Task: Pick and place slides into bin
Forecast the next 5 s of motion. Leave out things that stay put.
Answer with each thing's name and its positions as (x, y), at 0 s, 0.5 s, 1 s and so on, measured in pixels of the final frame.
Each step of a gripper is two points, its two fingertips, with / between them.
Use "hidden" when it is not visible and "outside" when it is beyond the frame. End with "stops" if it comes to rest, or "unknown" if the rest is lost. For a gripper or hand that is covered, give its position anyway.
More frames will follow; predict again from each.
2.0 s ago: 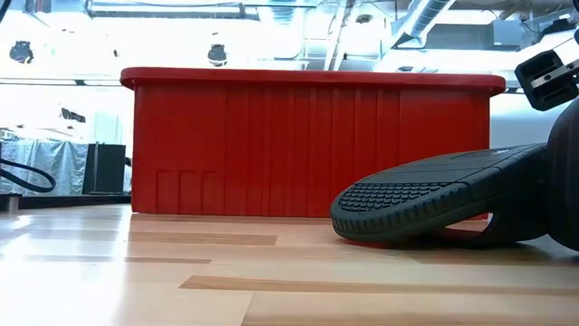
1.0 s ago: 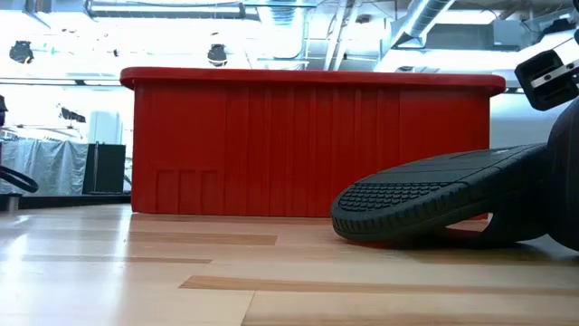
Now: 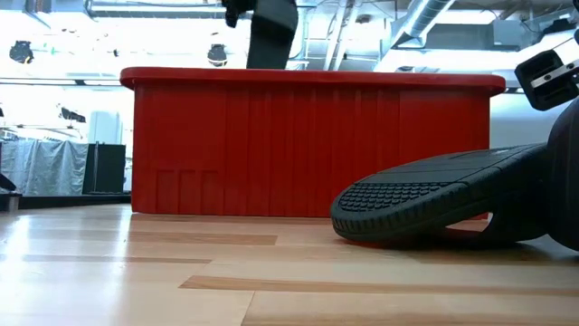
black slide sandal: (271, 43) (270, 71) (270, 99) hidden hidden hidden hidden hidden hidden hidden hidden
robot's left gripper: outside (271, 40)/(271, 38) (270, 64)/(270, 62) (269, 84)/(269, 81) (280, 97)/(280, 95) (287, 87)/(287, 85) (278, 101)/(278, 99) (275, 109)/(276, 107) (278, 113)/(279, 111) (275, 117)/(277, 115) (272, 122)/(273, 121)

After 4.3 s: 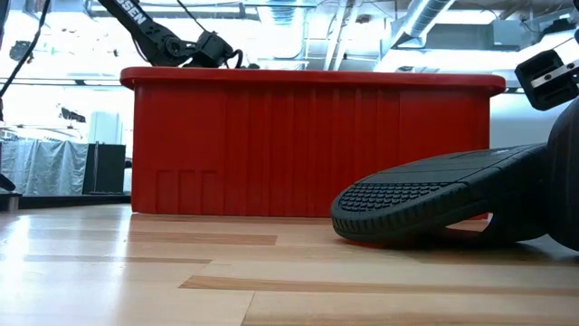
robot's left gripper: (276, 116)/(277, 114) (273, 122)/(274, 120) (269, 126)/(271, 125) (267, 129)/(270, 127) (264, 133)/(267, 131) (261, 135)/(265, 132) (258, 138)/(263, 135) (257, 138)/(262, 136) (257, 137)/(262, 136) (252, 140)/(259, 139) (253, 139)/(259, 140)

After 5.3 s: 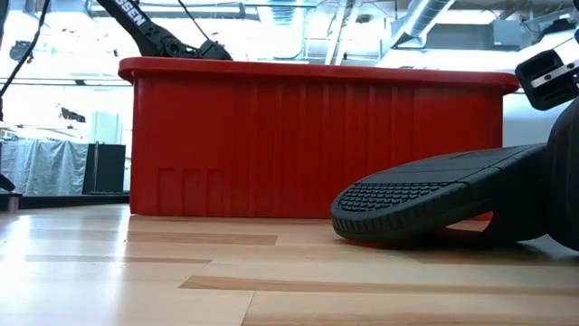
robot's left gripper: (254, 138)/(259, 140) (257, 137)/(260, 140) (267, 128)/(268, 133) (267, 126)/(268, 132) (251, 135)/(252, 143) (238, 121)/(239, 124) (247, 118)/(248, 120) (252, 121)/(255, 124) (253, 130)/(256, 136) (253, 141)/(254, 149) (253, 147)/(253, 155)

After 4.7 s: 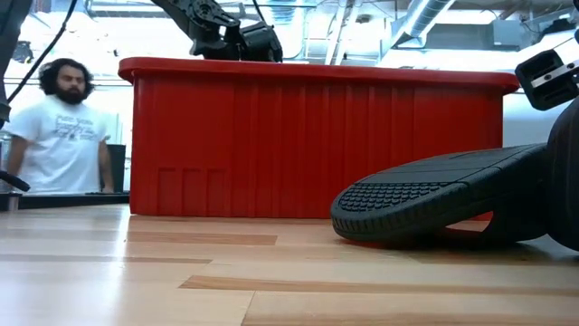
robot's left gripper: (253, 145)/(253, 153) (252, 146)/(252, 154) (253, 150)/(253, 150) (260, 146)/(260, 146) (261, 146)/(261, 146) (258, 145)/(258, 152) (255, 146)/(254, 155) (253, 150)/(253, 157) (254, 155)/(254, 155) (263, 150)/(263, 150) (272, 144)/(272, 144)

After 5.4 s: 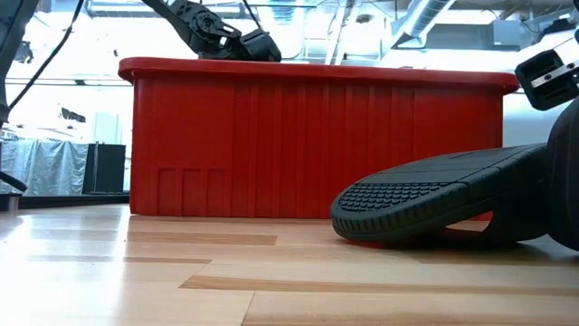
robot's left gripper: (264, 151)/(264, 151) (257, 158)/(257, 159) (259, 156)/(258, 162) (263, 151)/(263, 161) (262, 155)/(261, 164) (256, 185)/(255, 185) (257, 174)/(257, 174) (261, 178)/(261, 181) (252, 179)/(251, 189) (256, 173)/(253, 181) (259, 149)/(257, 154)

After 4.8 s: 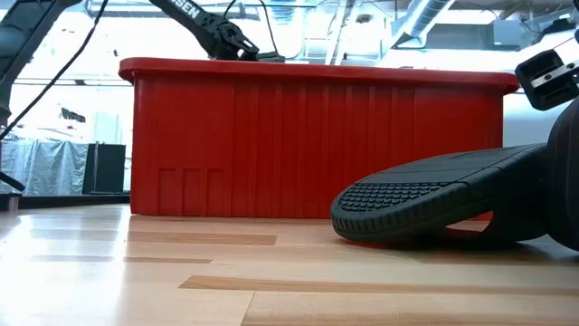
robot's left gripper: (261, 162)/(257, 169) (279, 94)/(285, 84) outside outside outside outside outside (132, 22)/outside (132, 45)/(101, 12) (130, 54)/(98, 23) (129, 56)/(98, 24)

